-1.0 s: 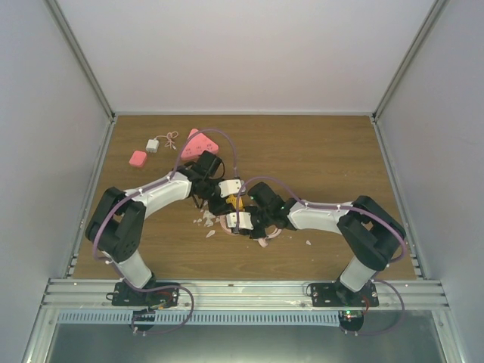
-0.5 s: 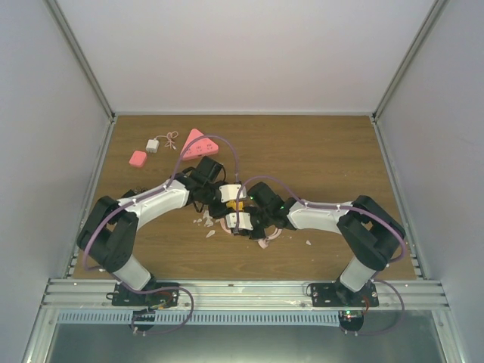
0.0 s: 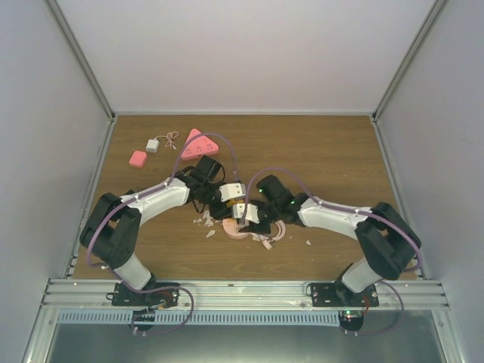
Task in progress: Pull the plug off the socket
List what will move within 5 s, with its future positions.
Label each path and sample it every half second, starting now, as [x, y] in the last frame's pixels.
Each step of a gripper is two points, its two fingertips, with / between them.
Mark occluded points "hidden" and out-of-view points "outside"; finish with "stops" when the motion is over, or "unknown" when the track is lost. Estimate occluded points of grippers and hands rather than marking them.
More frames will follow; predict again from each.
yellow cube plug: [234, 203] [232, 199] [231, 197] [231, 196] [228, 198] [226, 197] [227, 195] [229, 193] [219, 184] [200, 174] [192, 178]
round pink socket with cord: [237, 225] [234, 214] [233, 210] [232, 211] [230, 211] stops
robot's left gripper: [235, 201]/[238, 216] [227, 191]/[233, 205] [225, 189]/[233, 202] [224, 189]/[233, 202] [223, 190]/[232, 204] [220, 191]/[229, 204] [222, 191]/[230, 205] [224, 185]/[233, 198] [213, 176]/[222, 187] [192, 170]/[201, 176] [186, 179]/[194, 179]
robot's right gripper: [240, 231]/[238, 219] [248, 207]/[250, 199] [241, 207]/[243, 203] [237, 210]/[238, 207] [234, 211]/[235, 208] [232, 212]/[233, 209] [232, 212]/[233, 210] [232, 210]/[233, 207] [237, 206]/[238, 204] [238, 204]/[240, 201] [239, 206]/[241, 201]

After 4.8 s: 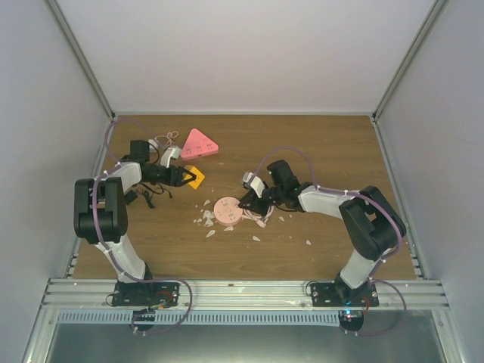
yellow cube plug: [193, 177] [190, 180] [184, 178] [181, 179] stops
round pink socket with cord: [228, 211] [228, 211] [228, 211] [228, 211] [228, 211] [235, 203] [273, 182] [319, 169] [334, 167] stops
robot's left gripper: [187, 175]/[195, 177] [183, 181]/[190, 181] [175, 180]/[188, 180] [167, 173]/[185, 175] [161, 157]/[180, 163] [162, 156]/[181, 163] [162, 156]/[181, 163] [162, 156]/[181, 163] [162, 156]/[181, 163] [158, 147]/[178, 155] [130, 133]/[153, 137]
robot's right gripper: [239, 206]/[241, 202] [240, 209]/[243, 199] [242, 212]/[247, 196] [248, 214]/[253, 196] [248, 226]/[252, 207] [255, 212]/[257, 206] [293, 191]/[297, 187] [337, 184]/[341, 182] [346, 184]/[357, 182] [341, 163]/[366, 156] [331, 145]/[355, 133]

